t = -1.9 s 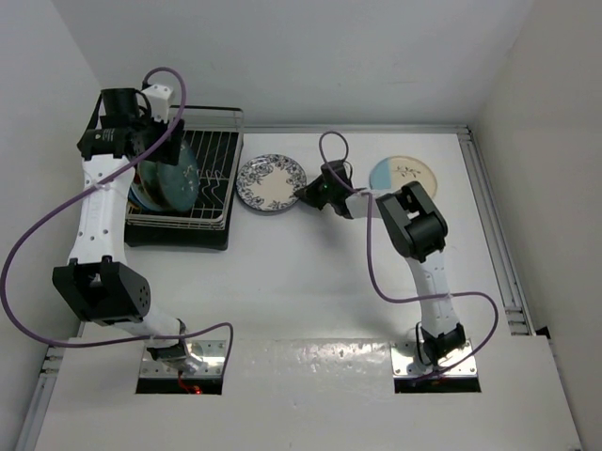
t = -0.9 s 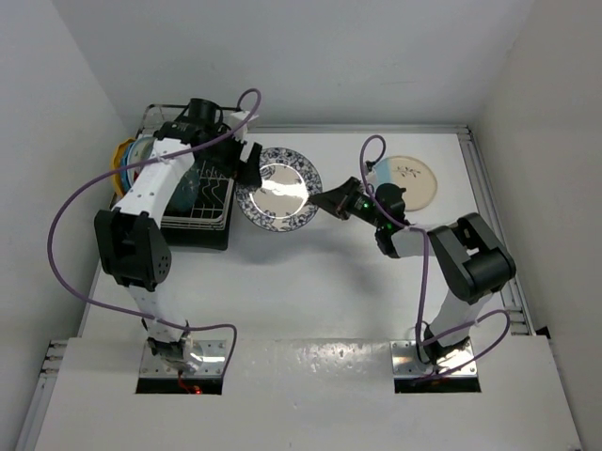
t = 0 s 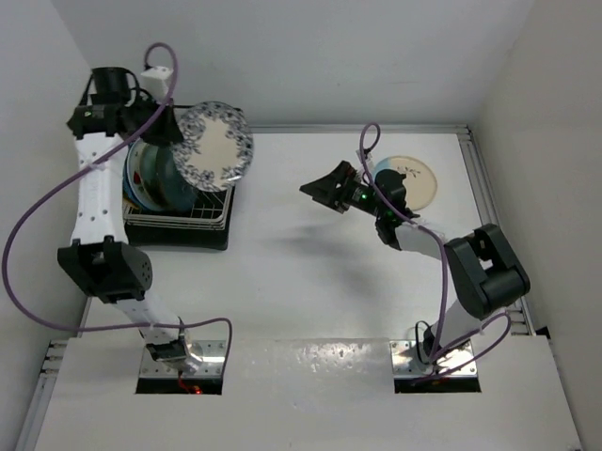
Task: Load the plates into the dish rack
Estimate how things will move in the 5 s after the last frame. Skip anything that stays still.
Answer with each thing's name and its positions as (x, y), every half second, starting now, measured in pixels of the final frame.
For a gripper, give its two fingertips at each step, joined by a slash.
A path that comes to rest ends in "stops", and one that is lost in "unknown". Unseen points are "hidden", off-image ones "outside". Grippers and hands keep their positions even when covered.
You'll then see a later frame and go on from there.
blue floral-rimmed plate: (213, 146) (189, 158) (188, 158) (181, 152) (189, 170) stops
cream and light blue plate: (404, 182) (404, 182) (404, 182) (404, 182) (404, 182) (404, 182) (404, 182) (401, 180) (390, 191) (383, 220) (381, 229)
robot's left gripper: (185, 138)/(186, 138) (145, 140)/(145, 140) (167, 149)/(167, 149) (159, 135)/(159, 135) (168, 159)/(169, 159) (154, 163)/(175, 165) (143, 141)/(174, 145) (136, 142)/(167, 146) (154, 138)/(184, 146) (171, 140)/(199, 151) (169, 138)/(198, 150)
robot's right gripper: (302, 188)/(313, 196) (324, 202)/(350, 209) (349, 210)/(379, 216) (351, 209)/(381, 215) (353, 208)/(384, 214) (378, 206)/(407, 218) (419, 205)/(432, 218) (429, 193)/(432, 196) (417, 211)/(417, 211) (397, 251)/(397, 251) (410, 238)/(422, 242)

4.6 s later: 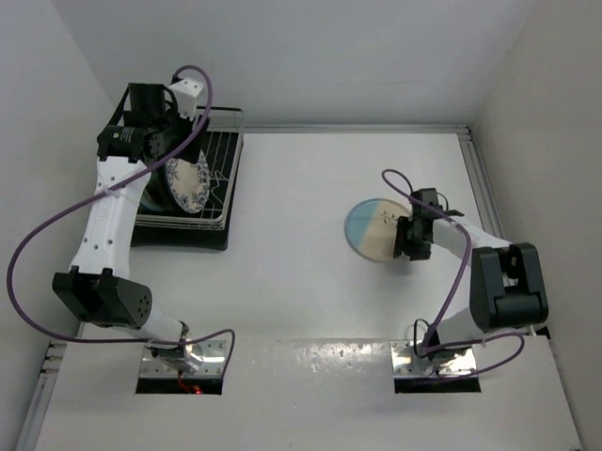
cream and light blue plate: (381, 229) (381, 229) (370, 230) (344, 242) (339, 246) (335, 255) (330, 256) (322, 255) (314, 255) (316, 246) (317, 239)
robot's left gripper: (171, 139)/(200, 151) (171, 139)/(200, 152) (199, 146)/(224, 162) (278, 197)/(292, 212) (301, 240)/(312, 249) (309, 238)/(309, 238) (308, 233)/(308, 233) (308, 223)/(308, 223) (299, 214)/(306, 225) (298, 213)/(303, 222) (301, 228)/(301, 230)
robot's right gripper: (396, 255)/(409, 257) (410, 235)/(419, 237) (406, 239)/(406, 239) (374, 256)/(374, 256) (370, 260)/(370, 260) (371, 262)/(371, 262) (361, 251)/(374, 257) (343, 244)/(347, 245) (338, 248)/(339, 248) (338, 231)/(339, 231) (336, 219)/(337, 218)

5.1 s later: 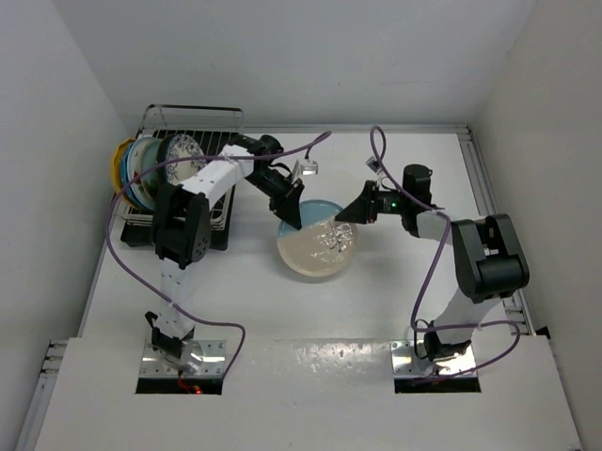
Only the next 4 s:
cream and light blue plate: (317, 238) (278, 176) (200, 118) (192, 149) (195, 176) stops
robot's left gripper: (301, 226)/(302, 228) (276, 174)/(279, 176) (180, 114)/(186, 116) (173, 149)/(178, 150) (183, 175)/(188, 176) (153, 131)/(184, 138) (159, 244)/(184, 270) (148, 267)/(176, 289) (146, 265)/(175, 285)
robot's right gripper: (337, 216)/(337, 215) (360, 189)/(386, 189) (355, 202)/(385, 201) (358, 208)/(387, 208) (359, 212)/(389, 212) (369, 218)/(400, 218) (377, 229)/(408, 232) (380, 264)/(408, 272) (382, 276)/(408, 287)

